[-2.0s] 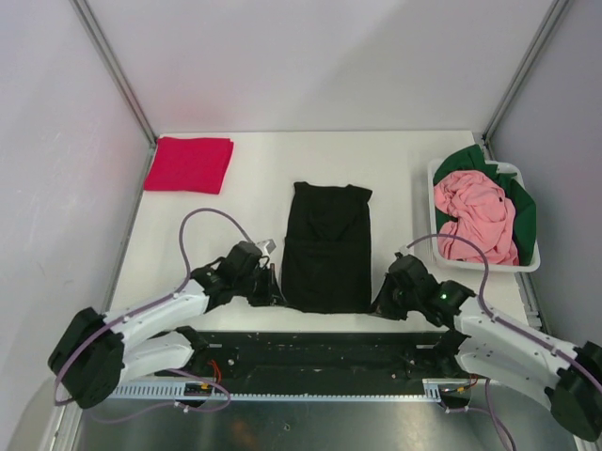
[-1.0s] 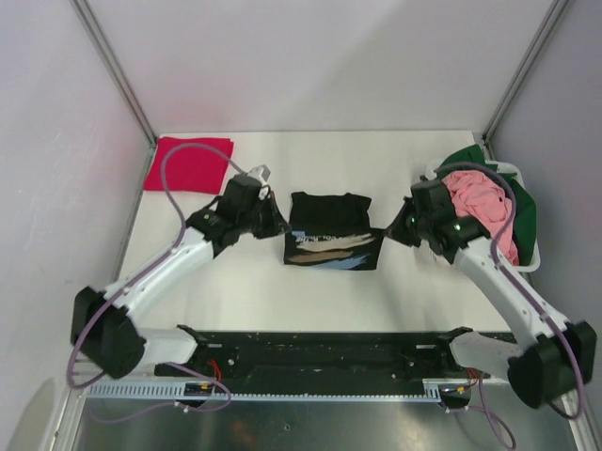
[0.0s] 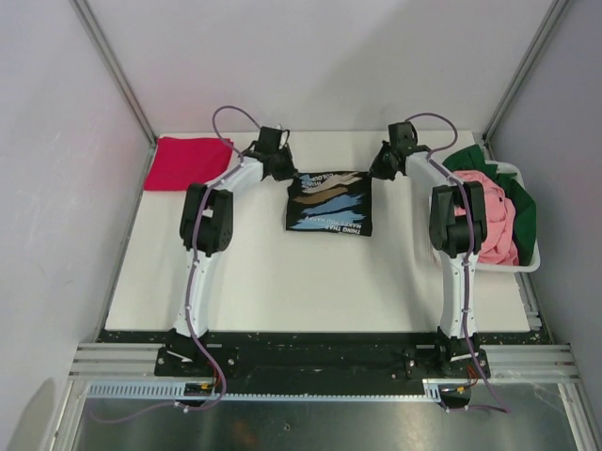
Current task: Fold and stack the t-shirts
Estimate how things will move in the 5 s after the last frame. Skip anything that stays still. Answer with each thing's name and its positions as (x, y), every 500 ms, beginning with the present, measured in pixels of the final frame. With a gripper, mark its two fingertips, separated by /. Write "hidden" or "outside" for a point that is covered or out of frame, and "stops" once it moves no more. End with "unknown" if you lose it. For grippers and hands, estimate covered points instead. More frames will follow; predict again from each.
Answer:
black printed t-shirt: (329, 203) (326, 196) (314, 190) (305, 188) (305, 188) (305, 188) (304, 189) (308, 196) (319, 211) (330, 226) (333, 230)
robot's left gripper: (298, 176)/(298, 176) (293, 159)/(293, 159) (273, 164)/(273, 164) (261, 174)/(263, 173) (260, 161)/(266, 159) (281, 214)/(281, 214) (279, 219)/(279, 219) (271, 202)/(271, 202) (230, 188)/(234, 185) (213, 181)/(221, 177) (213, 192)/(220, 188)
robot's right gripper: (371, 175)/(371, 175) (370, 170)/(370, 170) (360, 143)/(369, 148) (338, 173)/(349, 175) (337, 190)/(348, 192) (339, 191)/(351, 192) (317, 184)/(329, 184) (300, 205)/(313, 204) (320, 223)/(337, 222) (324, 242)/(341, 242) (322, 233)/(340, 234)

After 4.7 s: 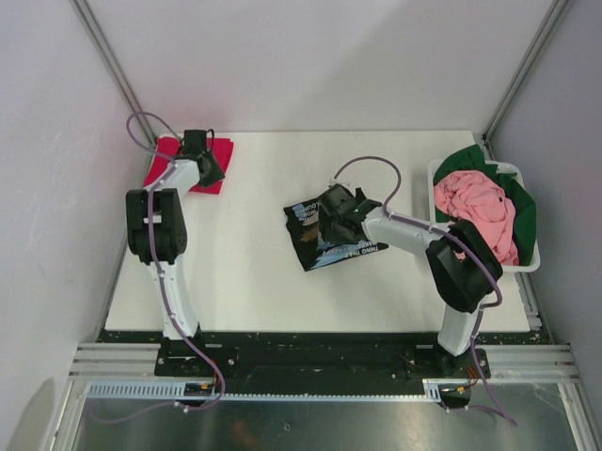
black printed t-shirt: (333, 230) (333, 230) (333, 230) (333, 230) (333, 230) (324, 240) (317, 250) (315, 252) (315, 252) (312, 255) (305, 259)
folded red t-shirt: (189, 164) (189, 164) (195, 170) (219, 188) (227, 194) stops
robot's left gripper: (212, 183)/(220, 179) (214, 189)/(218, 187) (225, 193)/(225, 193) (254, 211)/(254, 211) (265, 217)/(270, 215) (275, 227)/(282, 225) (276, 262)/(281, 260) (284, 288)/(290, 287) (284, 290)/(292, 289) (275, 291)/(275, 291) (253, 286)/(253, 286)
robot's right gripper: (323, 241)/(341, 241) (322, 232)/(340, 233) (324, 232)/(343, 234) (338, 249)/(357, 251) (332, 244)/(351, 243) (325, 253)/(344, 251) (314, 266)/(334, 264) (324, 248)/(343, 249) (327, 244)/(347, 245) (335, 235)/(355, 238) (332, 233)/(352, 237)

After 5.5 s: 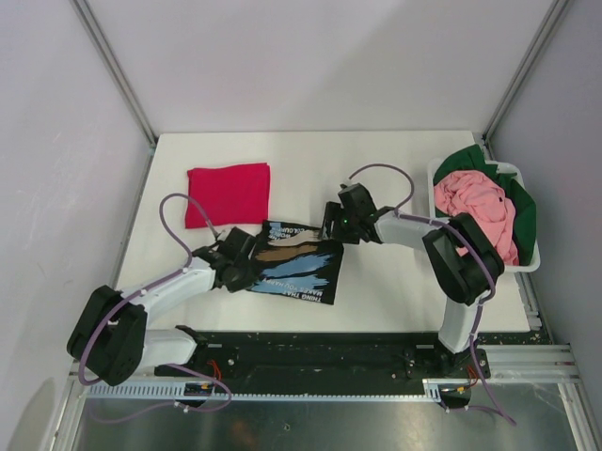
black printed t-shirt: (297, 262) (296, 262) (305, 259) (304, 260) (304, 260) (303, 259) (302, 249) (286, 209) (255, 187) (242, 182) (235, 179)
robot's left gripper: (249, 284)/(249, 284) (251, 282)/(251, 282) (250, 276)/(264, 272) (250, 269)/(266, 264) (251, 277)/(263, 272) (259, 275)/(259, 275) (264, 252)/(264, 252) (251, 223)/(251, 223) (219, 196)/(219, 196) (200, 198)/(200, 198) (195, 200)/(195, 200)
robot's right gripper: (320, 237)/(337, 240) (324, 244)/(324, 244) (339, 244)/(339, 244) (339, 244)/(339, 244) (339, 244)/(339, 244) (337, 245)/(337, 245) (324, 225)/(324, 225) (305, 186)/(305, 186) (271, 159)/(271, 159) (263, 154)/(263, 154) (256, 156)/(256, 156)

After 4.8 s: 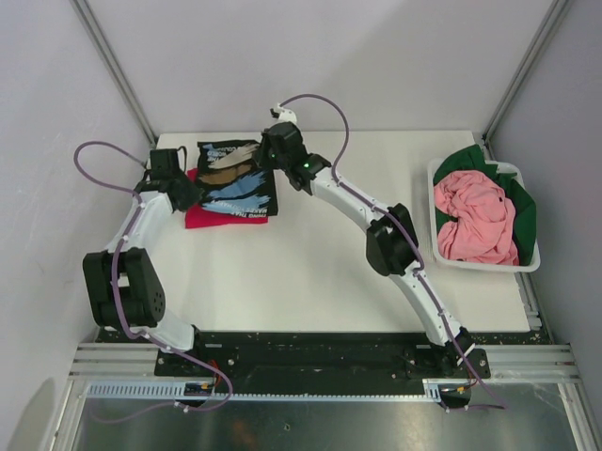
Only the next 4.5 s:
black printed t-shirt: (236, 179) (231, 179) (228, 184) (227, 191) (225, 193) (225, 193) (222, 191) (211, 185) (189, 174) (184, 171)
folded red t-shirt: (229, 195) (229, 195) (229, 195) (229, 195) (229, 195) (229, 195) (226, 194) (214, 188) (193, 176) (188, 174)
robot's left gripper: (197, 199)/(197, 199) (191, 201)/(191, 201) (188, 204)/(188, 204) (188, 215)/(188, 215) (178, 227)/(186, 218) (232, 193)/(245, 186) (276, 220)/(288, 216) (250, 208)/(261, 204) (226, 194)/(236, 189) (229, 201)/(241, 196)
robot's right gripper: (257, 155)/(257, 155) (252, 154)/(252, 154) (249, 160)/(249, 160) (239, 154)/(257, 156) (273, 154)/(294, 158) (313, 163)/(335, 168) (339, 192)/(361, 198) (341, 197)/(363, 203) (343, 200)/(365, 206) (346, 204)/(368, 210)

